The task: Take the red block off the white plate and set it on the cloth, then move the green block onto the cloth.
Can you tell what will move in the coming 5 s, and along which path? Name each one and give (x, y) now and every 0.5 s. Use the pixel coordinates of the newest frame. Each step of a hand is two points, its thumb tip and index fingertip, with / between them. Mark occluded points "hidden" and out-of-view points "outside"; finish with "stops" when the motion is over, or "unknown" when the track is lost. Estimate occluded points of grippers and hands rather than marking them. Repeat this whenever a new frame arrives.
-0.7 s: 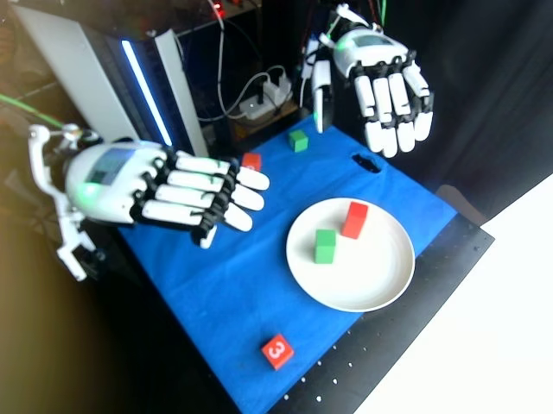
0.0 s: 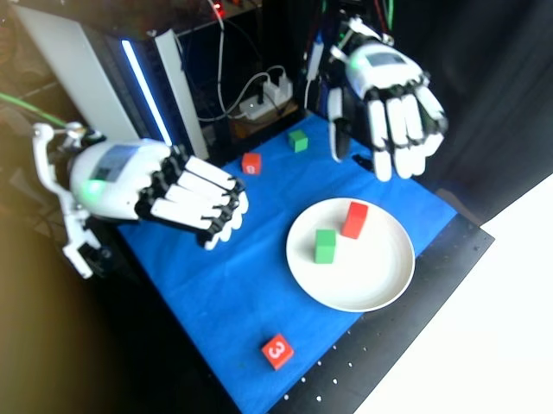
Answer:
red rectangular block: (354, 220) (354, 220) (354, 220) (354, 220) (355, 214) (346, 181) (321, 152) (306, 165) (304, 185) stops
left robot hand: (216, 188)/(245, 208) (216, 189)/(244, 210) (216, 191)/(243, 212) (216, 191)/(243, 213) (216, 191)/(243, 213) (216, 191)/(243, 213) (216, 192)/(243, 214) (216, 192)/(245, 213) (217, 191)/(246, 213) (218, 191)/(249, 212) (260, 195)/(294, 211)
right robot hand: (338, 160)/(384, 179) (337, 177)/(375, 201) (336, 195)/(366, 224) (342, 209)/(362, 235) (348, 207)/(360, 228) (337, 173)/(344, 186) (312, 142)/(313, 151) (286, 137)/(296, 156) (275, 135)/(301, 163) (307, 126)/(345, 145) (331, 130)/(370, 144)

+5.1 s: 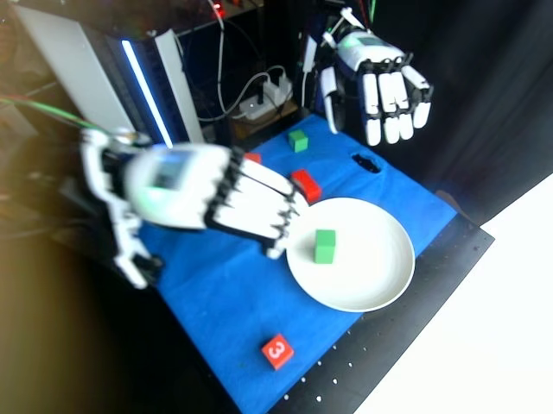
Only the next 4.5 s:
green rectangular block: (325, 247) (325, 247) (325, 247) hidden hidden hidden hidden hidden hidden (230, 248)
left robot hand: (270, 196)/(305, 211) (301, 214)/(335, 220) (323, 229)/(354, 229) (323, 235)/(347, 239) (313, 235)/(334, 241) (289, 218)/(312, 224) (265, 202)/(289, 206) (246, 190)/(273, 194) (231, 182)/(262, 186) (216, 173)/(251, 178)
right robot hand: (335, 132)/(373, 144) (336, 131)/(374, 144) (337, 130)/(375, 142) (336, 129)/(374, 141) (336, 129)/(372, 140) (337, 127)/(372, 138) (338, 126)/(373, 136) (341, 123)/(371, 131) (347, 120)/(367, 124) (352, 118)/(363, 117)

